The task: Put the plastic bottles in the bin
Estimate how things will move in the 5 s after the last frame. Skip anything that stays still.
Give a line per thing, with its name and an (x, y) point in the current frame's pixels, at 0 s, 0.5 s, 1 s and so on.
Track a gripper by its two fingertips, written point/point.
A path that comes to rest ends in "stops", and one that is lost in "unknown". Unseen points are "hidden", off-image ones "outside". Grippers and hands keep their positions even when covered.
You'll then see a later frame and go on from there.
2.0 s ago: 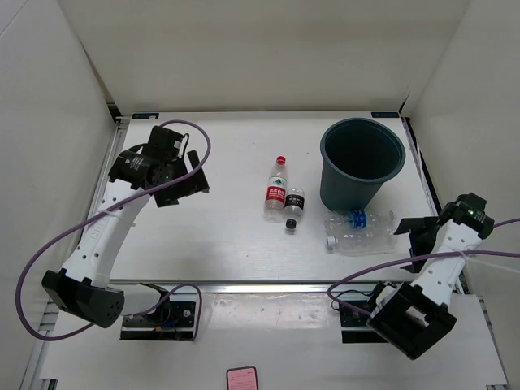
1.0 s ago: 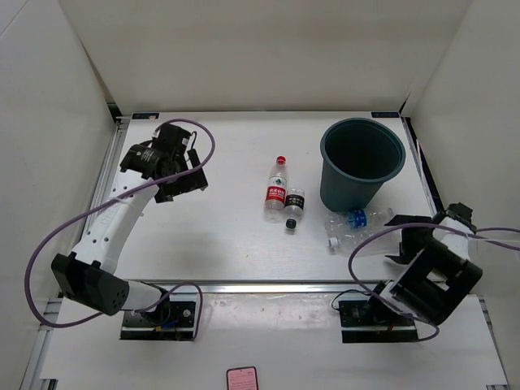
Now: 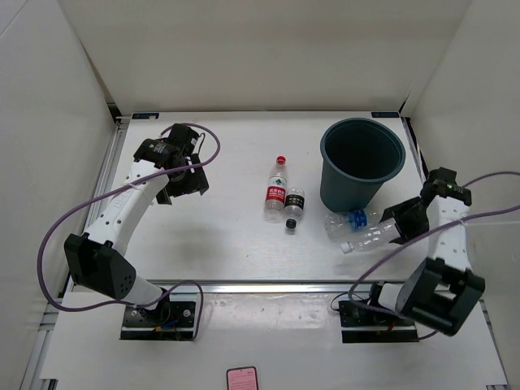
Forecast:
clear unlabeled bottle: (374, 236) (394, 168) (382, 164) (363, 167) (349, 147) (346, 168) (345, 171) (338, 156) (339, 164) (342, 168) (347, 172)
blue-label bottle: (359, 220) (359, 220) (359, 220) (359, 220) (359, 220) (359, 221) (361, 232) (374, 210) (396, 150) (372, 141) (360, 140)
robot's left gripper: (171, 202)/(200, 192) (170, 201)/(200, 191) (170, 201)/(199, 191) (168, 201)/(198, 192) (169, 202)/(199, 193) (169, 203)/(199, 194) (173, 204)/(202, 195) (177, 205)/(206, 196) (179, 205)/(208, 196) (195, 190)/(223, 181) (246, 172)/(269, 163)
robot's right gripper: (381, 224)/(390, 241) (419, 132)/(433, 150) (396, 130)/(415, 156) (376, 220)/(381, 249) (377, 204)/(382, 232) (378, 205)/(383, 227) (381, 216)/(388, 232) (401, 182)/(410, 200) (428, 123)/(437, 142) (401, 111)/(426, 134) (401, 122)/(427, 146)

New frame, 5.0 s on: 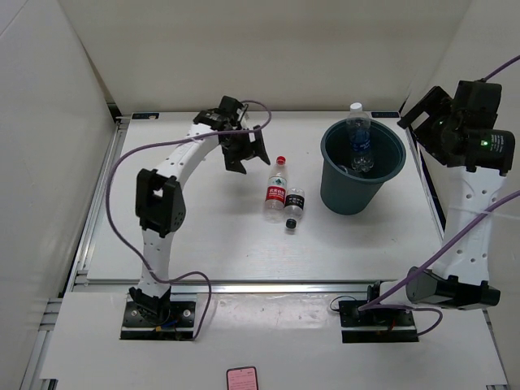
blue-label bottle: (360, 140) (347, 155) (347, 159) (347, 159) (346, 159) (344, 160) (343, 160) (343, 160) (343, 160) (354, 153) (356, 155)
red-label bottle: (276, 189) (276, 189) (266, 179) (286, 65) (352, 104) (361, 133) (366, 147) (366, 147) (366, 147) (375, 142) (371, 146)
small black-label bottle: (294, 208) (294, 208) (294, 208) (294, 208) (294, 208) (294, 208) (294, 208) (296, 209) (296, 215) (322, 128) (342, 121)
robot's left gripper: (246, 172)/(269, 163) (258, 187)/(281, 181) (259, 185)/(275, 179) (278, 55)/(291, 48) (353, 128)/(367, 126) (325, 134)/(348, 134) (286, 176)/(309, 176) (291, 195)/(312, 195) (295, 206)/(308, 206) (318, 97)/(332, 99) (345, 120)/(357, 121)
robot's right gripper: (401, 122)/(427, 146) (395, 123)/(422, 146) (395, 124)/(420, 146) (397, 126)/(419, 152) (406, 127)/(428, 153) (393, 128)/(413, 153) (389, 130)/(408, 155) (390, 131)/(411, 153) (388, 126)/(408, 149) (388, 123)/(407, 146) (394, 125)/(415, 148)

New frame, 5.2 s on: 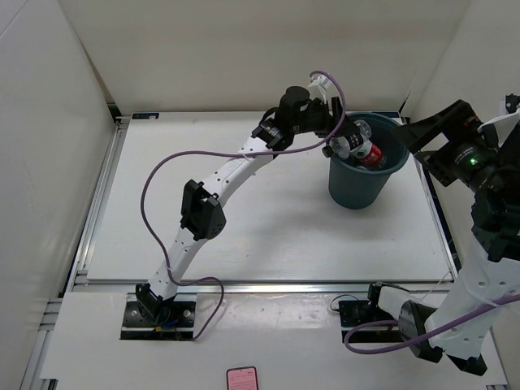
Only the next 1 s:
small black-label bottle: (348, 138) (365, 150) (374, 155)
robot's left gripper: (347, 128)/(360, 128) (353, 125)/(371, 125) (209, 132)/(236, 128)
robot's right gripper: (395, 128)/(416, 151) (400, 136)/(423, 160) (403, 138)/(425, 167)

